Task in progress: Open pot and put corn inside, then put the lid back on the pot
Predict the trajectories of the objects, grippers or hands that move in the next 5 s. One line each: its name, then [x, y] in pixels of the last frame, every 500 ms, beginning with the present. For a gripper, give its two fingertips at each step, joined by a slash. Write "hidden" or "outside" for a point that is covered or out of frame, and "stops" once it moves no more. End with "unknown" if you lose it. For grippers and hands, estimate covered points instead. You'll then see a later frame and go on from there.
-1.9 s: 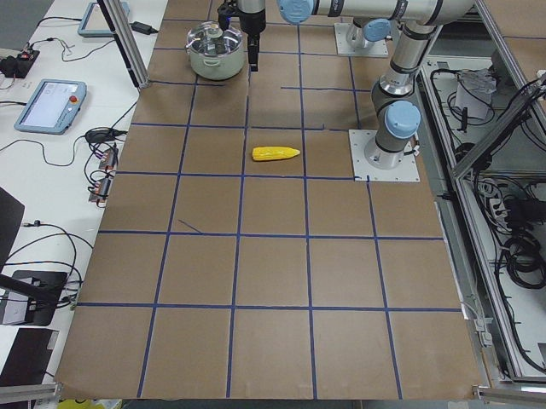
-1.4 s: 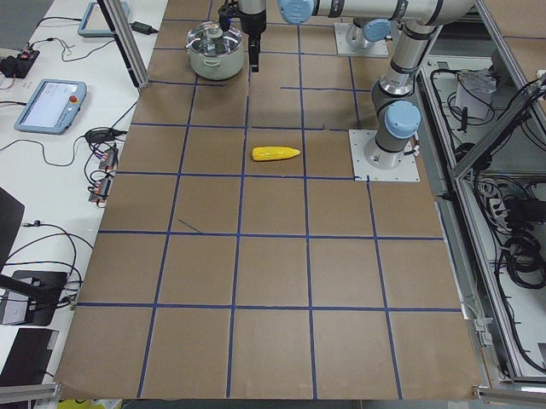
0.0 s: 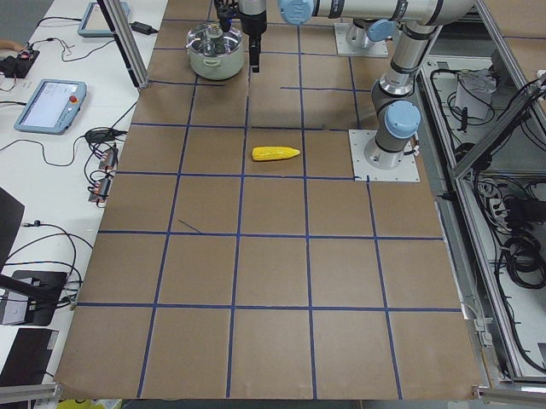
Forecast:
glass pot lid: [214, 38] [214, 38] [214, 38] [215, 33] [216, 25] [223, 12] [234, 0] [237, 0] [240, 0] stops
robot's left gripper: [256, 73]/[257, 56] [257, 73]/[258, 56] [257, 73]/[258, 55] [256, 74]/[258, 56] [257, 74]/[258, 56] [258, 74]/[259, 57] [264, 100]/[266, 81] [257, 130]/[260, 112] [265, 156]/[266, 138] [267, 164]/[268, 147] [264, 157]/[264, 149]
robot's right gripper: [225, 31]/[221, 21] [221, 33]/[218, 24] [217, 34]/[214, 25] [216, 35]/[214, 27] [218, 29]/[216, 22] [224, 3]/outside outside outside outside outside outside

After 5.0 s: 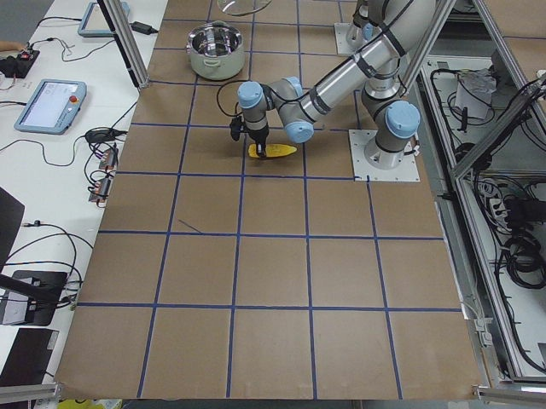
yellow corn cob: [271, 151] [252, 118] [234, 86] [224, 66] [214, 46] [212, 43] [214, 47] stops
glass pot lid: [244, 1] [248, 2] [252, 3] [252, 3] [253, 3] [253, 3] [253, 3] [238, 9] [222, 20] [212, 33] [213, 35]
robot's left gripper: [264, 157]/[264, 149] [246, 127]/[246, 121] [227, 91]/[227, 85] [209, 58]/[209, 53] [203, 42]/[204, 37] [204, 49]/[207, 40] [206, 53]/[209, 39] [210, 60]/[213, 44] [233, 71]/[236, 54] [245, 71]/[248, 55] [251, 72]/[253, 55]
robot's right gripper: outside outside outside outside outside outside outside [237, 1]/outside [222, 15]/[220, 9] [215, 27]/[212, 21] [214, 31]/[212, 25]

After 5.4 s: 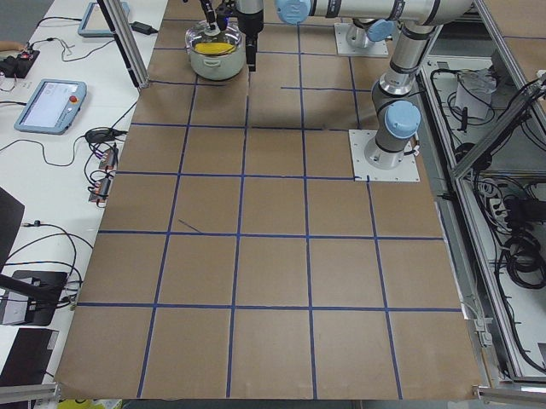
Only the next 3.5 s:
robot's right gripper: [214, 31]/[212, 25] [215, 30]/[212, 24] [216, 31]/[213, 25] [215, 31]/[213, 25] [214, 31]/[212, 25] [214, 30]/[211, 23] [217, 19]/[214, 10] outside

